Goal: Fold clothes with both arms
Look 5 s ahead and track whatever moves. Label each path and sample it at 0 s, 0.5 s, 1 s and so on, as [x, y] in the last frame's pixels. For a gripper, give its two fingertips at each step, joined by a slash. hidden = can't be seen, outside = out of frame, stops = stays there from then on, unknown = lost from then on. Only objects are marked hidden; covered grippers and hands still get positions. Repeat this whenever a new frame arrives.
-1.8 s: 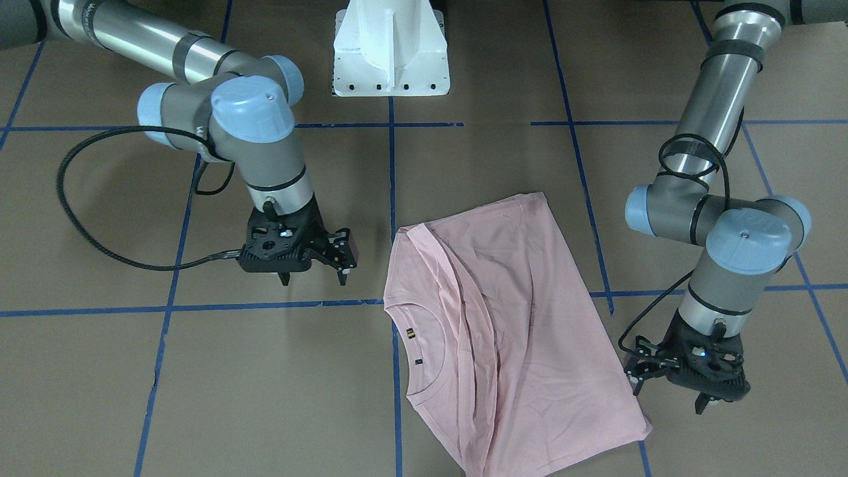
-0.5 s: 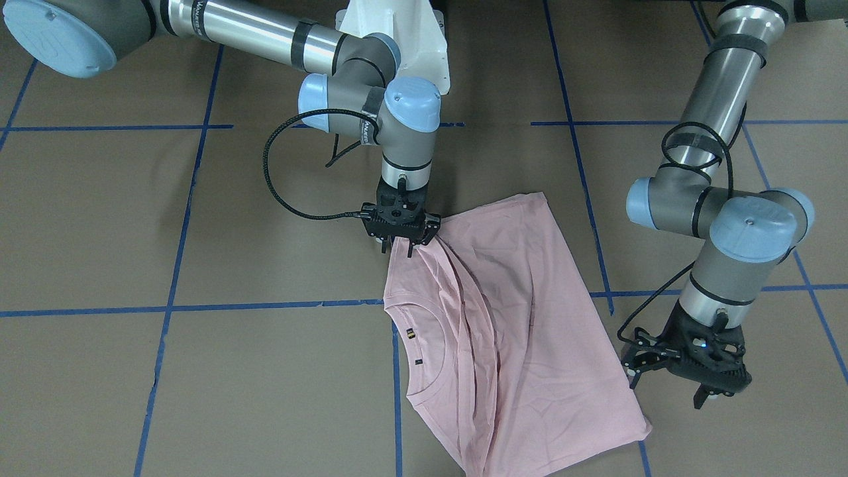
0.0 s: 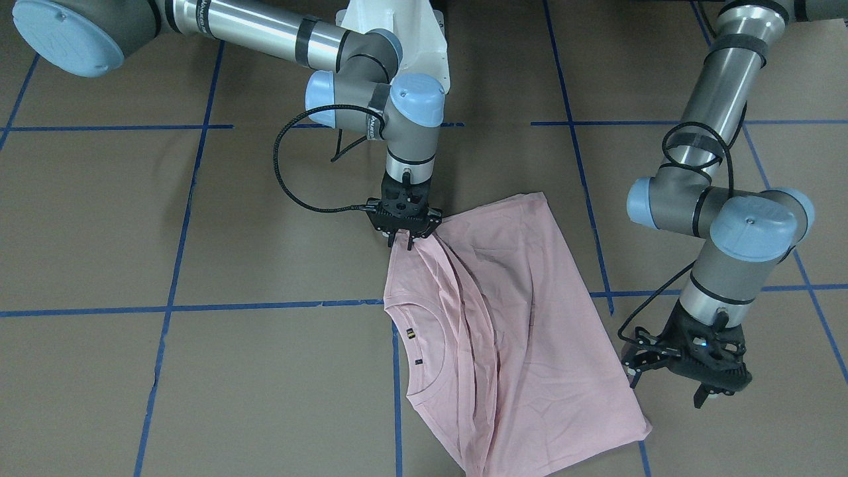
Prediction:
pink T-shirt: [510, 339] [489, 326] [468, 312] [450, 296] [434, 277] [419, 259] stops
robot's left gripper: [694, 405]/[634, 386] [694, 404]/[635, 385] [692, 403]/[633, 384] [689, 401]/[630, 382] [682, 395]/[623, 375] [621, 322]/[568, 306] [523, 186]/[477, 177] [485, 145]/[447, 142] [479, 143]/[449, 142] stops
robot's right gripper: [410, 248]/[392, 245] [401, 245]/[400, 245] [383, 232]/[382, 232] [343, 164]/[342, 164] [348, 143]/[335, 143] [360, 123]/[318, 126] [346, 133]/[300, 138] [342, 138]/[295, 142] stops

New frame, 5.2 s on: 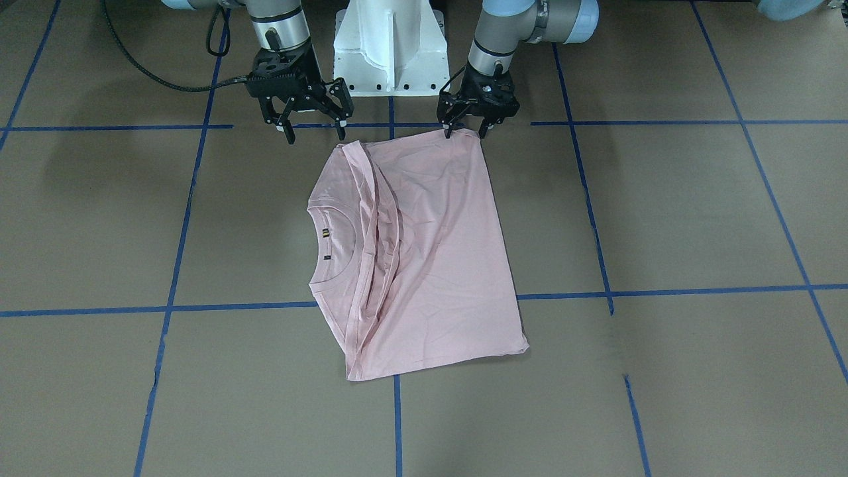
robot's left gripper: [478, 139]/[447, 138] [488, 137]/[456, 137] [483, 139]/[459, 139] [482, 140]/[459, 140] [474, 141]/[466, 141] stops
robot's right gripper: [342, 139]/[296, 143] [342, 139]/[296, 143] [341, 140]/[295, 144] [340, 140]/[294, 144] [340, 140]/[294, 144] [341, 143]/[295, 146] [352, 154]/[316, 150] [363, 161]/[332, 156] [361, 159]/[332, 154] stops

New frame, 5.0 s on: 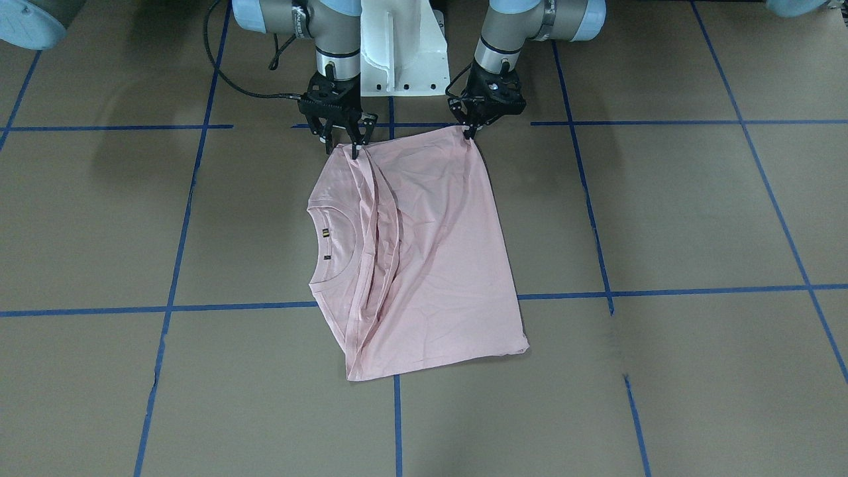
pink T-shirt: [416, 256] [416, 256] [416, 256] [416, 255] [410, 229] [398, 174] [397, 180] [398, 197] [399, 212] stops
robot's left gripper: [467, 139]/[466, 139] [467, 139]/[466, 139] [467, 139]/[467, 139] [467, 139]/[466, 139] [466, 129]/[465, 129] [472, 60]/[471, 60] [470, 50]/[469, 49] [476, 148]/[475, 148] [530, 261]/[507, 258] [554, 253]/[501, 242] [608, 229]/[550, 212]
robot's right gripper: [355, 158]/[331, 153] [353, 157]/[333, 153] [349, 157]/[337, 154] [343, 156]/[342, 156] [344, 139]/[343, 138] [318, 74]/[317, 74] [312, 70]/[312, 70] [326, 160]/[325, 160] [344, 284]/[319, 278] [336, 301]/[282, 294] [239, 296]/[177, 298]

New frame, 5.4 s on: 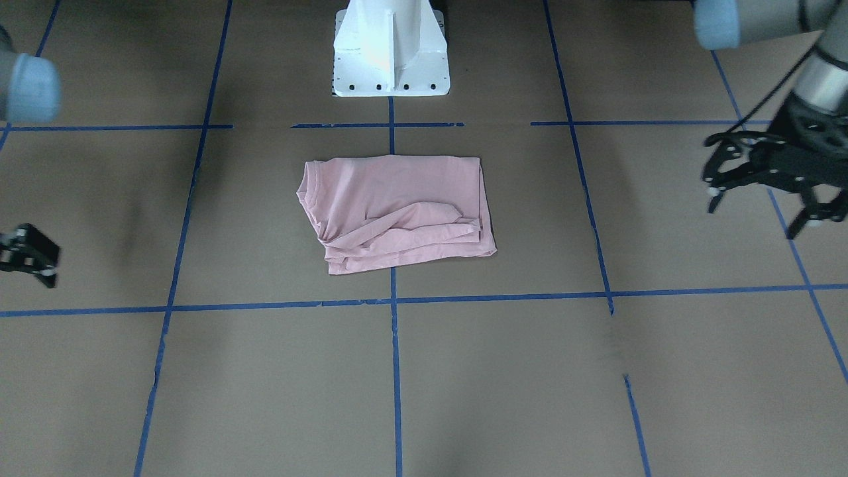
robot's left gripper: [795, 236]/[722, 212] outside outside outside outside outside outside outside stops
robot's right gripper: [48, 285]/outside outside outside stops

